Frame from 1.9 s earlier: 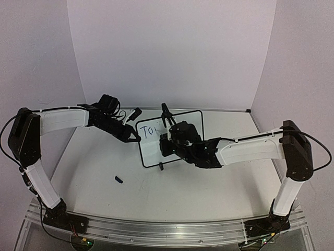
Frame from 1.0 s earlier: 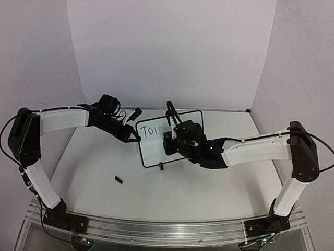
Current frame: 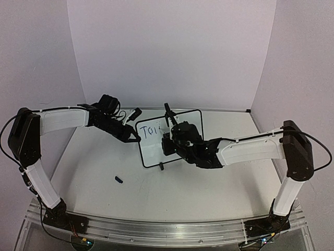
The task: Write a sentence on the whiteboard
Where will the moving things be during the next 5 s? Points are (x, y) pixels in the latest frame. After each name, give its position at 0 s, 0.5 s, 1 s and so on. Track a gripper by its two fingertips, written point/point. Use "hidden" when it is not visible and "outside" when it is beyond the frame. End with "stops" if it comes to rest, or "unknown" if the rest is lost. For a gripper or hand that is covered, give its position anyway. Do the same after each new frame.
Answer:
white marker pen: (168, 134) (164, 142) (160, 146) (163, 144) (171, 138) (176, 133) (176, 132) (176, 136) (176, 133) (175, 128) (176, 129)
right gripper: (163, 136)/(166, 133) (159, 143)/(162, 140) (156, 147)/(159, 144) (159, 145)/(162, 143) (167, 139)/(170, 137) (172, 134)/(175, 131) (171, 133)/(174, 130) (172, 136)/(175, 134) (171, 133)/(174, 131) (171, 129)/(174, 126) (171, 130)/(174, 128)

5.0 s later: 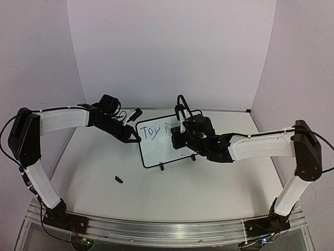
white marker pen: (176, 129) (176, 131) (178, 130) (178, 133) (179, 135) (179, 136) (178, 132) (179, 131) (180, 130) (181, 132) (182, 133)
right gripper: (171, 130)/(174, 128) (171, 131)/(174, 128) (174, 131)/(177, 128) (174, 134)/(176, 131) (174, 136)/(177, 133) (175, 136)/(177, 134) (174, 133)/(177, 130) (175, 131)/(177, 129) (175, 131)/(178, 129) (176, 133)/(179, 130) (178, 134)/(181, 131)

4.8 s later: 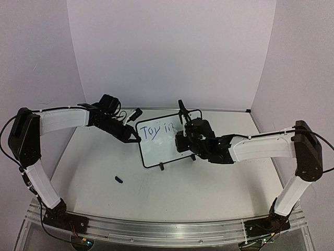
white marker pen: (181, 134) (185, 132) (187, 131) (186, 130) (187, 130) (190, 129) (191, 125) (189, 126) (189, 132) (191, 133) (191, 124)
right gripper: (176, 134)/(180, 132) (180, 133)/(183, 130) (183, 132)/(186, 129) (182, 131)/(185, 129) (183, 131)/(186, 128) (185, 130)/(189, 127) (186, 127)/(189, 124) (184, 127)/(187, 125) (184, 133)/(187, 130) (187, 134)/(190, 131) (186, 125)/(189, 122)

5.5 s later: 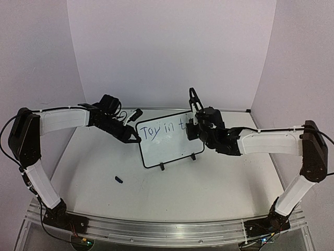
white marker pen: (192, 121) (193, 126) (193, 131) (193, 129) (193, 127) (193, 126) (194, 126) (195, 128) (196, 130) stops
right gripper: (187, 122)/(190, 119) (188, 127)/(191, 124) (189, 132)/(192, 129) (188, 130)/(191, 127) (188, 127)/(191, 125) (189, 127)/(192, 124) (189, 127)/(192, 124) (190, 129)/(193, 126) (191, 131)/(194, 129) stops

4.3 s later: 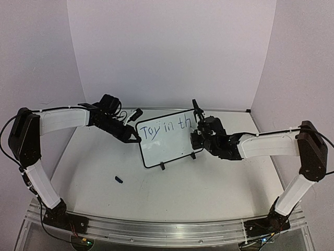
white marker pen: (197, 132) (197, 130) (198, 128) (199, 126) (200, 125) (199, 124) (199, 128) (200, 129) (203, 128) (212, 123) (197, 136)
right gripper: (192, 133)/(195, 130) (192, 131)/(196, 128) (193, 130)/(196, 127) (194, 128)/(198, 125) (195, 126)/(198, 123) (194, 126)/(197, 123) (194, 129)/(197, 126) (195, 130)/(198, 127) (197, 129)/(201, 126) (208, 124)/(210, 121) (193, 137)/(196, 134)

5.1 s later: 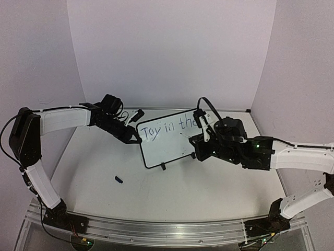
white marker pen: (193, 140) (181, 144) (169, 148) (159, 150) (160, 153) (160, 153) (159, 153) (161, 157) (161, 162) (160, 159) (163, 153)
right gripper: (189, 141)/(192, 138) (177, 145)/(180, 142) (165, 149)/(168, 146) (155, 152)/(158, 149) (156, 155)/(159, 152) (156, 155)/(159, 152) (156, 155)/(159, 152) (156, 159)/(159, 156) (156, 163)/(159, 160) (155, 160)/(158, 157) (158, 154)/(161, 151)

